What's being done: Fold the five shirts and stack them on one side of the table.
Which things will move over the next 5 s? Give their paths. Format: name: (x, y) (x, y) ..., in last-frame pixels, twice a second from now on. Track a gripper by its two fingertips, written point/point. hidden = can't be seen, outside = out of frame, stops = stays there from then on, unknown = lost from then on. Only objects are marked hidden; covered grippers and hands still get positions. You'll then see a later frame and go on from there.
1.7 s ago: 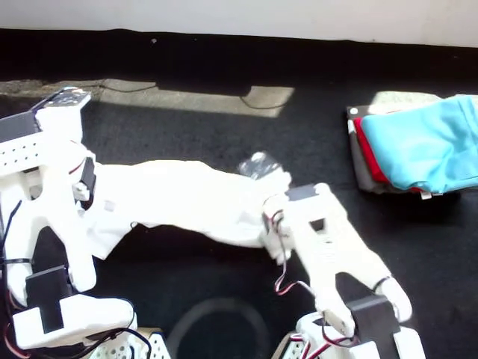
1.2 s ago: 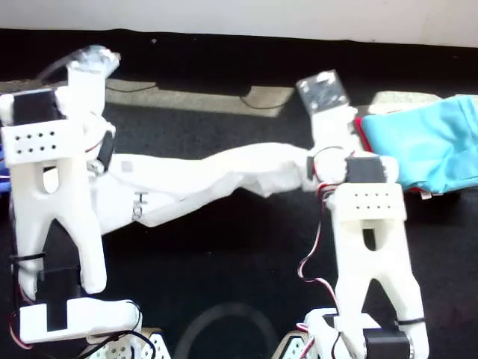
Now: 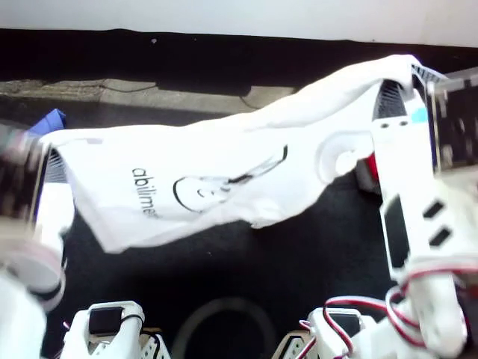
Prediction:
white printed T-shirt: (224, 172) (242, 188) (267, 208) (257, 235) (237, 185) (228, 166) (229, 178) (230, 190) (230, 201) (230, 206) (231, 208)
left gripper: (54, 148)/(39, 139) (39, 176)/(22, 160) (41, 200)/(24, 181) (49, 203)/(34, 186) (101, 128)/(90, 122) (109, 93)/(100, 90) (113, 127)/(104, 123) (117, 160)/(108, 157) (120, 212)/(111, 209) (126, 243)/(118, 241) (127, 246)/(118, 243)
right gripper: (391, 81)/(412, 66) (422, 124)/(446, 109) (451, 173)/(474, 165) (431, 177)/(452, 169) (348, 94)/(360, 88) (323, 85)/(332, 81) (319, 112)/(328, 109) (315, 139)/(324, 136) (314, 175)/(322, 172) (318, 217)/(327, 214) (324, 225)/(334, 222)

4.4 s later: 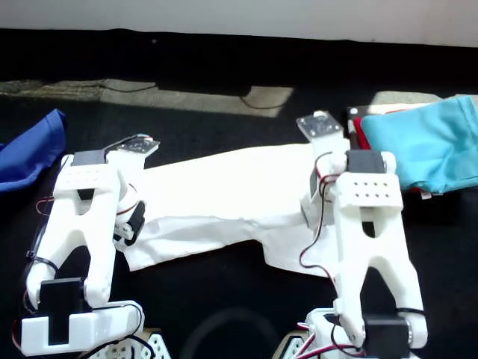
white printed T-shirt: (230, 206) (232, 208) (231, 208) (231, 209) (230, 209) (226, 202) (223, 190) stops
left gripper: (125, 242)/(118, 240) (127, 248)/(118, 245) (128, 238)/(116, 235) (128, 228)/(113, 225) (129, 218)/(111, 215) (130, 196)/(118, 194) (126, 169)/(115, 167) (116, 160)/(105, 159) (125, 203)/(116, 200) stops
right gripper: (317, 215)/(325, 212) (325, 226)/(334, 224) (321, 221)/(334, 218) (318, 216)/(334, 212) (314, 211)/(334, 206) (308, 192)/(320, 188) (306, 170)/(315, 167) (293, 182)/(303, 178) (275, 233)/(285, 227) (278, 224)/(291, 217) (268, 232)/(282, 222)

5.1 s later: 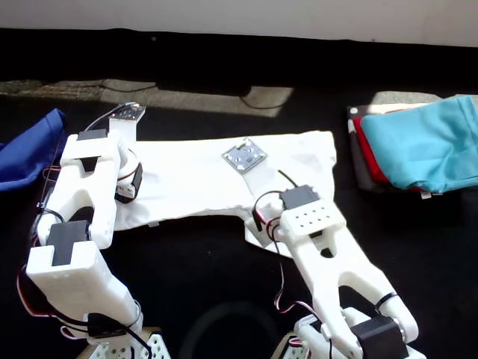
right gripper: (265, 235)/(280, 224) (259, 230)/(268, 223) (265, 217)/(273, 211) (264, 224)/(274, 216) (262, 231)/(276, 221) (289, 203)/(300, 196) (315, 174)/(324, 171) (326, 171)/(335, 169) (276, 239)/(289, 230) (273, 248)/(292, 234) (276, 255)/(292, 242)

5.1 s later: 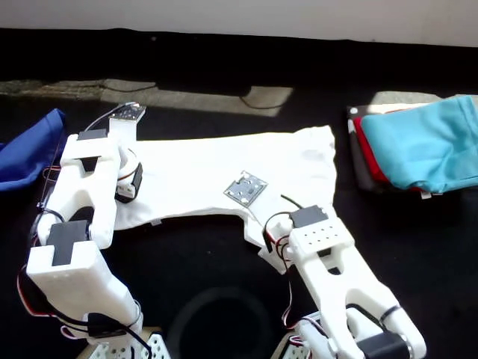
white printed T-shirt: (226, 185) (225, 183) (222, 172) (220, 168) (221, 168) (221, 170) (221, 174) (221, 175) (221, 175) (221, 175) (204, 177)
left gripper: (128, 204)/(118, 202) (128, 204)/(118, 202) (128, 204)/(118, 202) (128, 204)/(118, 202) (128, 204)/(118, 202) (128, 204)/(118, 202) (128, 204)/(118, 202) (130, 193)/(110, 196) (133, 180)/(102, 189) (136, 179)/(106, 186) (115, 184)/(97, 187)
right gripper: (276, 257)/(292, 244) (285, 237)/(292, 232) (301, 194)/(309, 190) (292, 160)/(300, 157) (271, 153)/(281, 149) (231, 165)/(240, 159) (216, 194)/(225, 189) (245, 181)/(255, 176) (286, 159)/(296, 155) (320, 168)/(330, 166) (332, 195)/(342, 193)

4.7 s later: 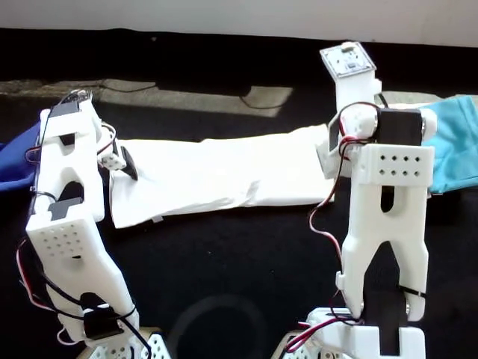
white printed T-shirt: (221, 175) (192, 178) (185, 178) (184, 177) (217, 173) (225, 167) (225, 169) stops
left gripper: (137, 180)/(107, 186) (100, 186)/(90, 187) (123, 179)/(116, 179) (160, 169)/(152, 169) (241, 166)/(234, 164) (265, 159)/(258, 156) (244, 164)/(234, 161) (235, 172)/(223, 170) (263, 187)/(250, 183) (257, 179)/(246, 176) (252, 172)/(243, 169)
right gripper: (329, 173)/(339, 171) (334, 210)/(344, 208) (332, 242)/(341, 241) (328, 273)/(337, 272) stops

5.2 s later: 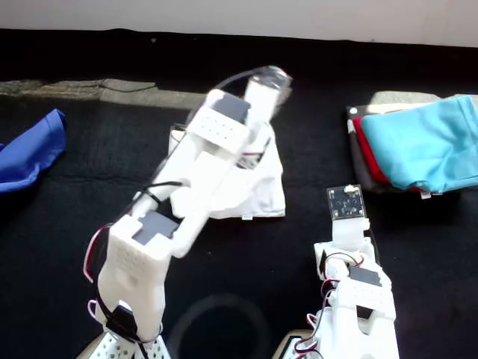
white printed T-shirt: (225, 171) (225, 171) (225, 171) (225, 171) (225, 171) (225, 171) (225, 171) (225, 171) (224, 171) (238, 164) (267, 150)
left gripper: (250, 169)/(242, 166) (265, 189)/(254, 186) (277, 206)/(262, 203) (274, 211)/(260, 208) (241, 182)/(229, 179) (174, 162)/(162, 161) (126, 218)/(117, 219) (114, 241)/(105, 243) stops
right gripper: (328, 273)/(337, 272) (328, 273)/(337, 272) (328, 273)/(337, 272) (328, 273)/(337, 272) (328, 263)/(338, 263) (313, 221)/(327, 220) (268, 169)/(294, 168) (249, 160)/(279, 157) (246, 165)/(267, 162) (259, 147)/(269, 144) (283, 112)/(293, 110)

